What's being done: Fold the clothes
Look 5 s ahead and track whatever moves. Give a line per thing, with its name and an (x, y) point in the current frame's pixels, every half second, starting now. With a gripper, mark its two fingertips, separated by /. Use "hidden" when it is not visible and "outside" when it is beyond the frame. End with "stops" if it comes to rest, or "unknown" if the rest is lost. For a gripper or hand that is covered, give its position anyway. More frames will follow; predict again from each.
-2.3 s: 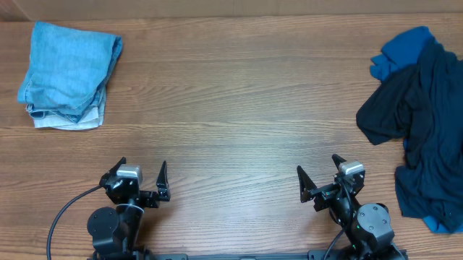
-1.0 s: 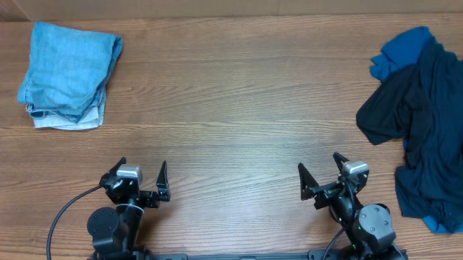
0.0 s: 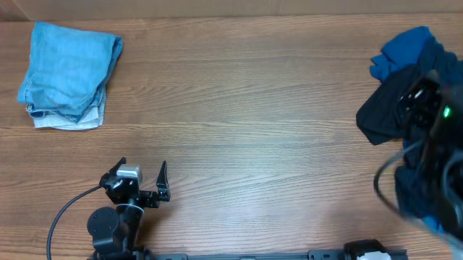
dark navy T-shirt: (441, 136) (441, 136) (441, 136) (441, 136) (441, 136) (376, 117) (267, 84) (273, 82) (272, 75) (274, 71) (274, 70)
robot's left gripper: (125, 160)/(163, 162) (125, 160)/(163, 162) (125, 160)/(163, 162) (125, 160)/(162, 162) (125, 160)/(163, 162) (125, 160)/(163, 162) (125, 160)/(163, 162) (125, 160)/(163, 162) (119, 130)/(164, 144) (228, 114)/(259, 140) (246, 110)/(266, 115)
robot's right gripper: (426, 75)/outside outside outside outside outside outside (282, 39)/(282, 39) (267, 47)/(268, 47) (266, 37)/(266, 37) (273, 21)/(274, 21) (269, 20)/(269, 20)

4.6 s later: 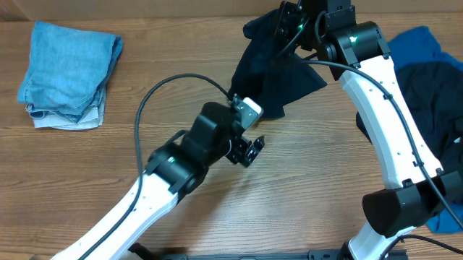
dark navy T-shirt: (274, 70) (274, 69) (268, 80) (244, 118) (241, 109) (239, 97) (229, 93) (218, 82) (217, 82) (217, 82) (218, 78)
robot's left gripper: (230, 111)/(261, 136) (250, 112)/(264, 115) (222, 95)/(222, 95) (203, 79)/(203, 79) (201, 27)/(201, 27) (194, 17)/(195, 17) (186, 18)/(186, 18) outside outside outside outside
robot's right gripper: (274, 20)/(274, 20) (268, 20)/(269, 20) outside (308, 58)/(330, 59) (280, 84)/(299, 82) (236, 103)/(254, 102) (223, 106)/(240, 106) (216, 83)/(231, 85) (200, 78)/(213, 81) (190, 78)/(215, 84) (219, 80)/(220, 80)

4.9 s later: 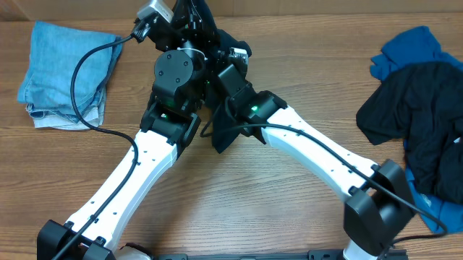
dark navy T-shirt: (217, 79) (221, 74) (218, 77) (217, 82) (219, 82) (221, 82) (233, 72) (244, 61) (255, 51) (263, 60) (267, 78)
robot's left gripper: outside outside outside outside outside outside (209, 3)/(209, 3) (198, 9)/(198, 9) outside outside (151, 31)/(151, 31)
robot's right gripper: (216, 87)/(216, 87) (246, 66)/(246, 66) (235, 87)/(244, 85) (215, 91)/(236, 88) (237, 75)/(258, 74) (229, 75)/(239, 74) (293, 40)/(293, 40) (325, 9)/(325, 9) outside outside (405, 22)/(405, 22)

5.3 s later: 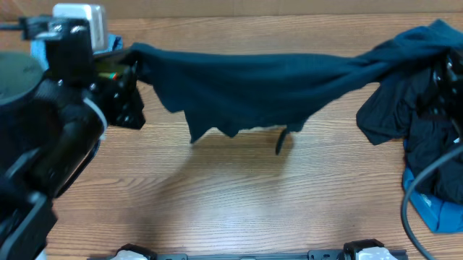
dark navy T-shirt: (268, 86) (266, 104) (249, 108) (245, 108) (245, 108) (245, 108) (260, 103) (282, 96) (282, 98) (268, 109) (268, 109)
robot's left gripper: (136, 50)/(136, 50) (184, 32)/(184, 32) (179, 43)/(179, 43) (147, 37)/(182, 38) (158, 30)/(185, 37) (175, 29)/(202, 40) (179, 30)/(205, 41) (189, 62)/(208, 70) (186, 84)/(197, 88) (168, 137)/(183, 139) (205, 45)/(207, 45)
robot's right gripper: (435, 45)/(435, 45) (384, 20)/(384, 20) (301, 27)/(302, 27) (282, 18)/(313, 19) (291, 79)/(291, 79) (287, 138)/(287, 138) (324, 110)/(324, 110) (331, 84)/(355, 90) (318, 79)/(340, 86) (318, 83)/(342, 90) (324, 102)/(324, 102)

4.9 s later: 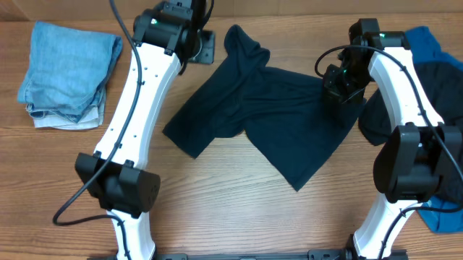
dark navy T-shirt: (268, 109) (268, 109) (265, 109) (257, 110) (249, 110) (250, 110) (256, 109) stops
robot's left gripper: (188, 51)/(203, 52) (236, 64)/(236, 64) (232, 71)/(232, 71) (194, 74)/(194, 74) (187, 86)/(187, 86) (185, 77)/(186, 77) (206, 51)/(222, 48) (222, 106)/(240, 107) (224, 115)/(231, 117) (223, 116)/(230, 118) (197, 105)/(197, 105)
robot's right gripper: (321, 99)/(327, 102) (321, 117)/(321, 117) (327, 116)/(327, 116) (327, 108)/(327, 108) (319, 91)/(319, 91) (335, 69)/(337, 70) (323, 71)/(337, 74) (319, 86)/(333, 89) (322, 97)/(330, 99) (327, 122)/(327, 122) (328, 122)/(328, 122)

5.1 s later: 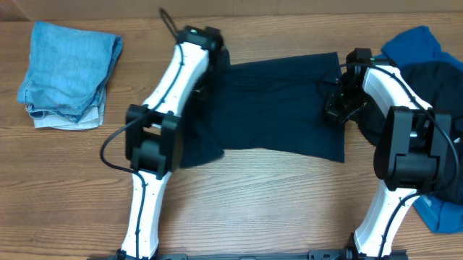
dark navy T-shirt: (255, 105) (250, 105) (247, 105) (247, 105) (246, 105) (246, 105) (246, 105) (246, 105) (246, 105) (244, 104) (240, 103)
robot's left gripper: (181, 104)/(181, 104) (135, 106)/(136, 106) (105, 108)/(126, 108) (130, 90)/(150, 85) (177, 97)/(204, 95) (187, 59)/(210, 58) (196, 55)/(215, 58) (193, 54)/(207, 57) (195, 61)/(205, 63) (172, 49)/(172, 49) (113, 38)/(138, 41)
robot's right gripper: (329, 122)/(329, 122) (329, 120)/(329, 120) (329, 119)/(329, 119) (328, 116)/(330, 117) (326, 115)/(331, 116) stops

